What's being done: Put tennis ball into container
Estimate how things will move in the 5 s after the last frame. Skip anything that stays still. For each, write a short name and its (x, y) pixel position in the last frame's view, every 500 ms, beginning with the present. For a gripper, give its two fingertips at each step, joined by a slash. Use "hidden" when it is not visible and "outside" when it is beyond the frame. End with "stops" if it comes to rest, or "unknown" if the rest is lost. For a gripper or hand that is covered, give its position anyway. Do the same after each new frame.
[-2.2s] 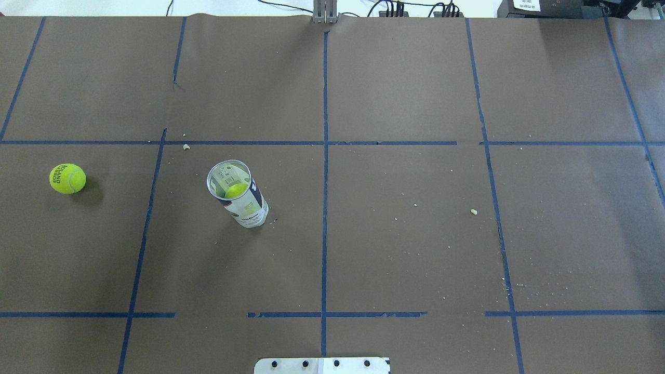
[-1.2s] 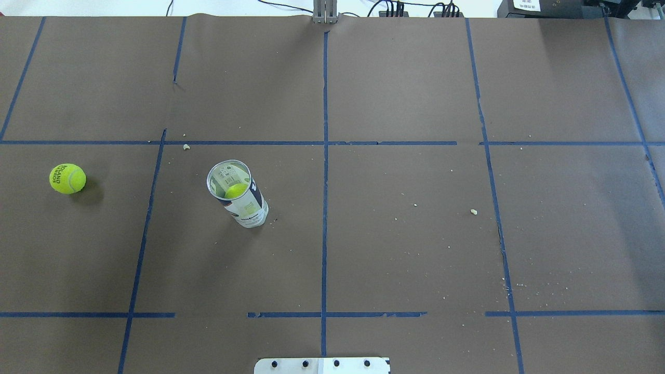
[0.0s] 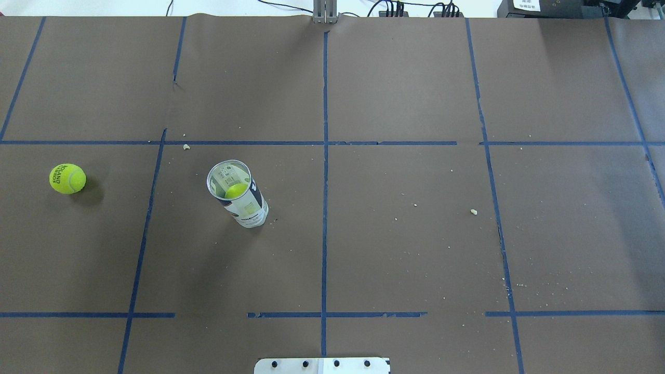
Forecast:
robot's left gripper: outside outside/(15, 121) (4, 142)/(44, 143) (23, 156)/(62, 157) (39, 167)/(76, 168) (43, 173)/(80, 175) (47, 175)/(83, 178) (49, 177)/(84, 180) (52, 180)/(87, 183) (61, 180)/(87, 182) (57, 178)/(82, 181)

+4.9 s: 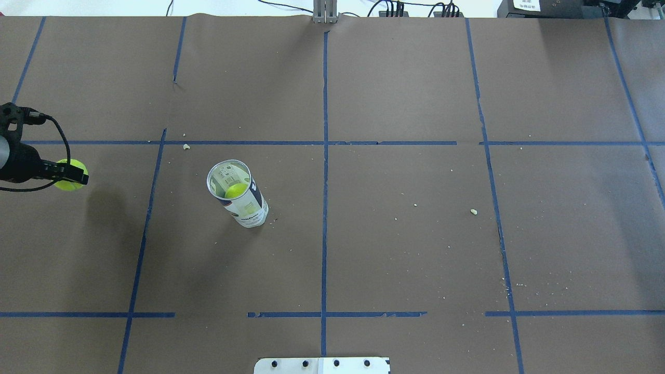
yellow tennis ball: (70, 175) (52, 156) (43, 140) (113, 148) (182, 156) (215, 164) (222, 172) (232, 184) stops
robot's left gripper: (62, 177)/(86, 180) (37, 174)/(63, 176) (31, 140)/(61, 140) (96, 121)/(128, 116) (186, 162)/(217, 152) (205, 172)/(237, 161) (209, 177)/(241, 167) (200, 179)/(247, 164) (191, 172)/(239, 161) (106, 116)/(154, 118) outside

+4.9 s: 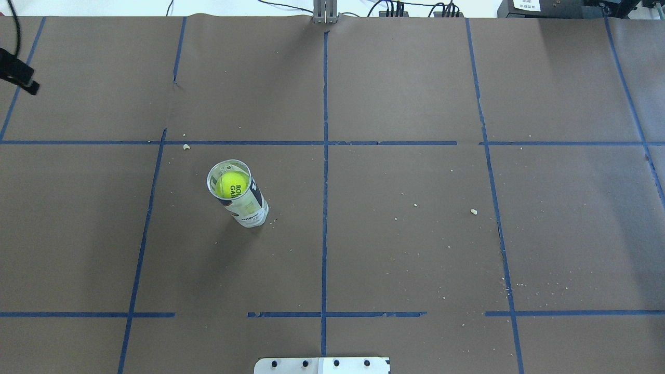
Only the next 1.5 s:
robot's left gripper: outside/(34, 91) outside outside outside

